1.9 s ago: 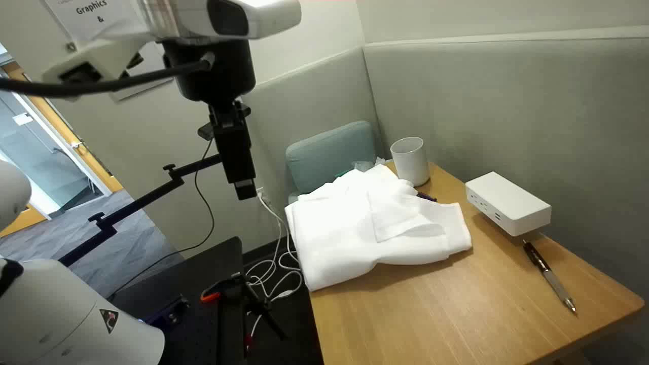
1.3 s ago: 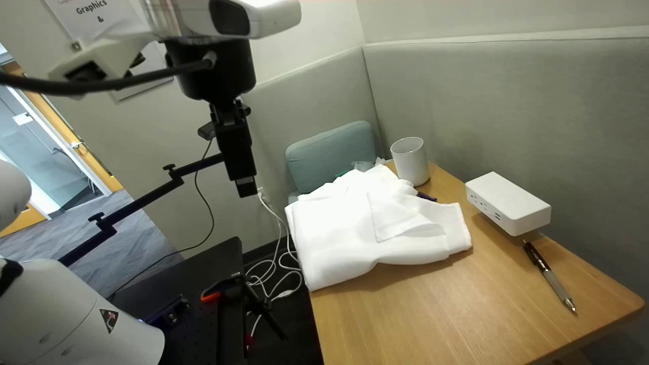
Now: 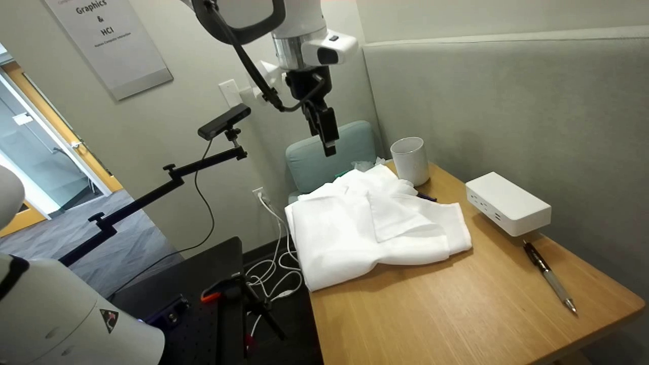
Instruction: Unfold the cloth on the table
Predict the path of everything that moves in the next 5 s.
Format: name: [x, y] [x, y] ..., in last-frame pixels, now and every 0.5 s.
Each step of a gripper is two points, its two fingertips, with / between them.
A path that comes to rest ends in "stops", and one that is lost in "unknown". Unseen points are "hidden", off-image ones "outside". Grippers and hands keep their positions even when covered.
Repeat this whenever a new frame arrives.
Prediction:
gripper: [331, 153]/[317, 135] [331, 156]/[317, 137] [326, 173]/[318, 154] [327, 190]/[322, 174] [327, 202]/[325, 189] [320, 207]/[320, 197] [323, 213]/[323, 206] [326, 212]/[326, 211] [327, 206]/[327, 206] [334, 196]/[334, 195] [339, 204]/[339, 203]

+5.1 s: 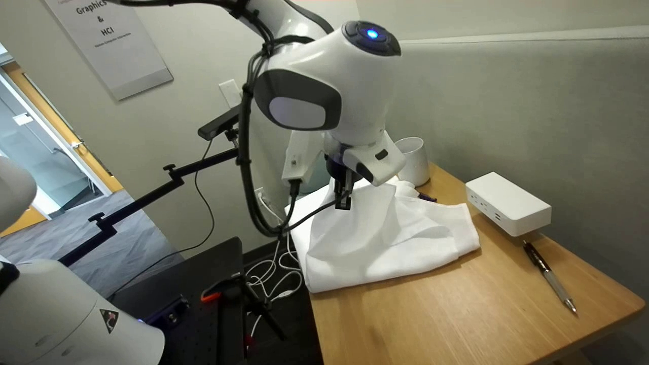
white cloth: [373, 229] [376, 231] [379, 234] hidden [391, 268] stops
gripper: [341, 205]/[341, 205] [342, 210]/[342, 209] [363, 221]/[363, 221] [391, 269]/[391, 269] [398, 314]/[401, 310] [397, 340]/[425, 307] [401, 310]/[422, 254] [390, 237]/[389, 196] [388, 194]/[381, 164] [387, 207]/[389, 180] [384, 211]/[391, 188]

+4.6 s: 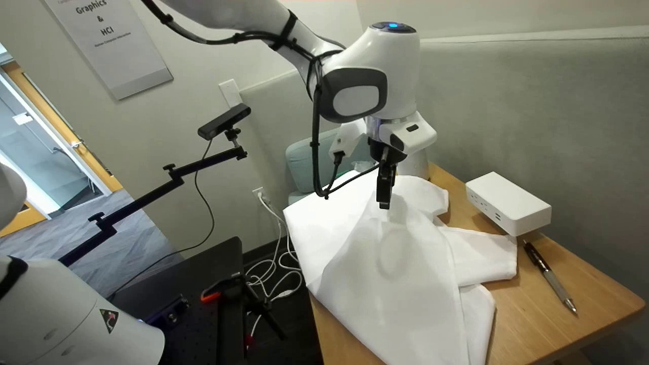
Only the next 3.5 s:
white cloth: [392, 269] [392, 269] [391, 269] [390, 270] [391, 270] [395, 271] [401, 280] [407, 293]
gripper: [386, 207]/[390, 181] [384, 213]/[392, 191] [379, 219]/[387, 202] [384, 214]/[387, 209] [393, 209]/[394, 209] [413, 216]/[413, 215] [419, 261]/[420, 260] [414, 298]/[427, 281]

